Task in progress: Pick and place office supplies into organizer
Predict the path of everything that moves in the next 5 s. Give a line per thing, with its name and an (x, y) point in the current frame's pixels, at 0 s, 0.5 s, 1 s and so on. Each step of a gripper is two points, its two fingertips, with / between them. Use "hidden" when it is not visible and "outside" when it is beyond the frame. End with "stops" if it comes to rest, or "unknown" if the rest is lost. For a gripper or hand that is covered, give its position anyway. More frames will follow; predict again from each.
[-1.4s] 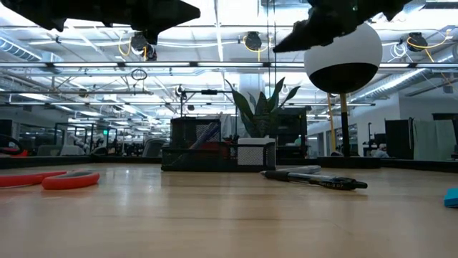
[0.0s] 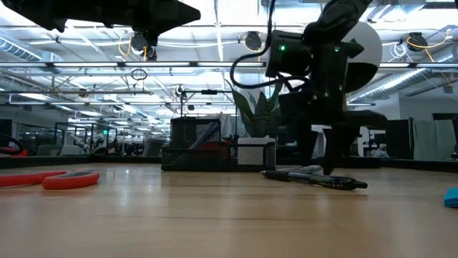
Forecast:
gray marker: (297, 171) (299, 172) (301, 172) (301, 168) (294, 146) (288, 124) (252, 87) (221, 46) (213, 20) (212, 10) (211, 9)
robot's left gripper: (199, 13)/(199, 13) (199, 13)/(199, 12) (199, 13)/(199, 12) (199, 13)/(199, 12) (199, 12)/(199, 12) (199, 15)/(199, 7) (191, 19)/(191, 7) (175, 9)/outside outside outside outside
robot's right gripper: (329, 170)/(309, 167) (337, 177)/(321, 175) (332, 174)/(328, 174) (333, 174)/(329, 174) (325, 143)/(321, 143) (313, 127)/(310, 127) (272, 101)/(270, 102) (228, 57)/(227, 57) (215, 28)/(215, 29) (213, 18)/(213, 20) (213, 17)/(213, 18)

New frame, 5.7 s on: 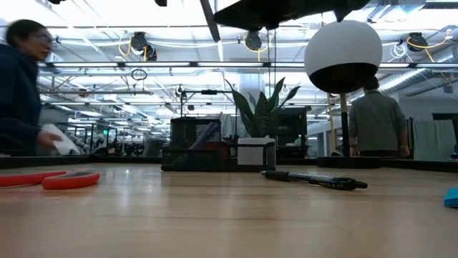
gray marker: (208, 9) (199, 2) hidden hidden hidden hidden hidden hidden (231, 13) (238, 45) (215, 84)
robot's right gripper: (217, 14)/(216, 17) outside outside outside (191, 6)/outside outside outside outside outside (237, 38)/(238, 38) (212, 73)/(213, 74)

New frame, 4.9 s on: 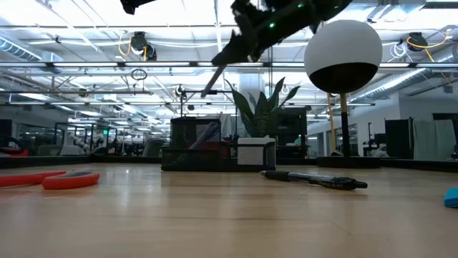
gray marker: (217, 75) (210, 120) (209, 133) (211, 139) stops
robot's left gripper: outside outside outside outside outside outside (169, 1)/outside (178, 31)/(172, 18) (209, 72)/(200, 70) (243, 105)/(232, 111) (261, 132)/(246, 140)
robot's right gripper: (216, 64)/(217, 65) (209, 107)/(210, 107) (208, 102)/(212, 101) (210, 57)/(213, 59) (219, 47)/(219, 51) (229, 61)/(228, 63) (233, 62)/(232, 64) (257, 46)/(258, 49) (269, 45)/(269, 48) (288, 40)/(290, 43) (300, 34)/(303, 37)

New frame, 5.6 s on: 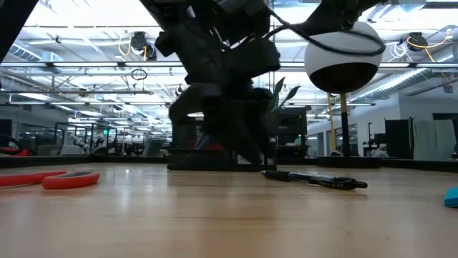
robot's left gripper: (269, 153)/(257, 160) (245, 144)/(239, 152) (213, 76)/(205, 78) (182, 36)/(181, 34) (176, 24)/(176, 19) stops
robot's right gripper: (299, 31)/(301, 34) (297, 29)/(299, 34) (296, 25)/(298, 31) (290, 7)/(291, 17) (277, 13)/(278, 29) (279, 22)/(284, 30) (313, 100)/(320, 99) (301, 115)/(308, 116) (295, 109)/(302, 114) (303, 141)/(311, 145) (296, 145)/(305, 151)

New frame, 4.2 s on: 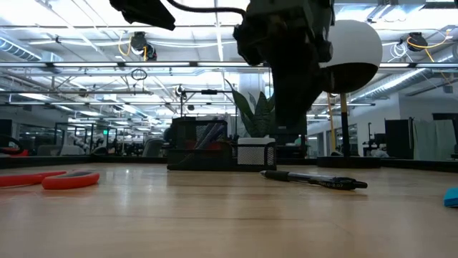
black pen: (314, 180) (314, 180) (314, 180) (314, 180) (314, 180) (314, 179) (288, 109) (256, 44) (240, 12) (230, 18) (229, 11)
robot's left gripper: (174, 28)/(174, 23) (174, 28)/(174, 23) (174, 28)/(174, 22) (174, 28)/(175, 22) (174, 28)/(175, 22) (174, 28)/(175, 22) (173, 29)/(175, 24) (191, 4)/outside outside outside (211, 0)/outside
robot's right gripper: (283, 112)/(292, 119) (302, 147)/(311, 152) (291, 141)/(300, 149) (302, 180)/(309, 181) (323, 199)/(326, 197) (324, 190)/(324, 190) (282, 99)/(283, 99) (243, 30)/(243, 31) outside (228, 8)/(228, 9) outside/(226, 0)

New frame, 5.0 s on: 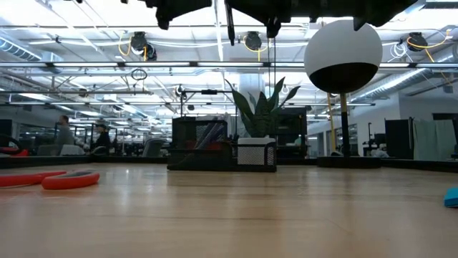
black pen: (229, 11) (229, 11) (229, 11) (229, 11) (228, 13) (233, 13) (227, 27) (221, 45) (220, 41) (221, 38) (222, 34)
robot's left gripper: (211, 0)/outside outside outside outside outside outside (221, 2)/outside (219, 24)/(220, 21) (219, 20)/(219, 17) (220, 13)/(220, 9) (219, 13)/(219, 9)
robot's right gripper: outside/(226, 0) outside/(226, 0) outside/(226, 0) outside outside/(226, 0) outside (245, 4)/(245, 7) (248, 12)/(248, 14) (258, 18)/(258, 17) (265, 19)/(265, 17) (261, 38)/(260, 36)

